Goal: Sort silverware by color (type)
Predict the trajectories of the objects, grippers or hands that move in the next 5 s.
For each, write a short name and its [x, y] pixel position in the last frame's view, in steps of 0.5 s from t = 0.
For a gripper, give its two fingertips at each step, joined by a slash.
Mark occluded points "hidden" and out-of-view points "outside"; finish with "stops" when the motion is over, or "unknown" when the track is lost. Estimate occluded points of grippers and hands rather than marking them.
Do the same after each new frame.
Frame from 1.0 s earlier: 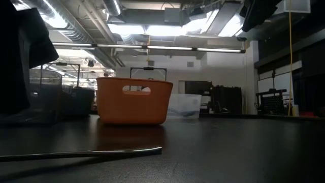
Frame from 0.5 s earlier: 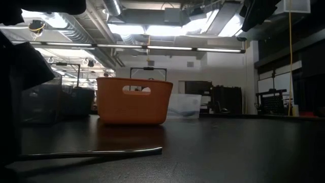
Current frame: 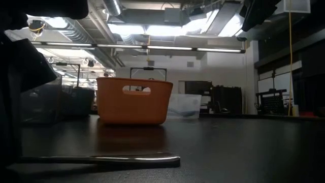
silver metal spoon: [79, 160] [86, 113] [94, 66] hidden [62, 7] [45, 14] [29, 41] [19, 79] [16, 96] hidden hidden
robot's left gripper: outside outside outside outside [70, 1]/[69, 0] [48, 16]/[47, 16] [30, 42]/[29, 42] [17, 82]/[16, 82] [25, 100]/[24, 100] [34, 99]/[25, 100] [61, 67]/[55, 68]
robot's right gripper: [248, 23]/[244, 29] [248, 23]/[244, 29] [248, 23]/[244, 29] [248, 23]/[244, 29] [251, 9]/[247, 17] outside outside outside/[232, 1] [250, 5]/[246, 11] [251, 13]/[247, 19] [257, 10]/[253, 17]

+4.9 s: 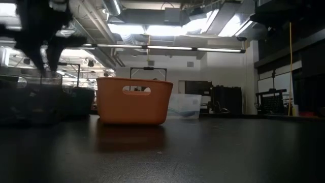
robot's left gripper: [51, 81]/[44, 81] outside outside outside [85, 20]/[84, 18] [88, 44]/[87, 42] [88, 49]/[87, 48] stops
robot's right gripper: [255, 11]/[251, 18] [263, 10]/[259, 16] [268, 12]/[263, 17] [272, 24]/[267, 29] [273, 29]/[267, 33] [266, 46]/[261, 50] [269, 43]/[263, 46] stops

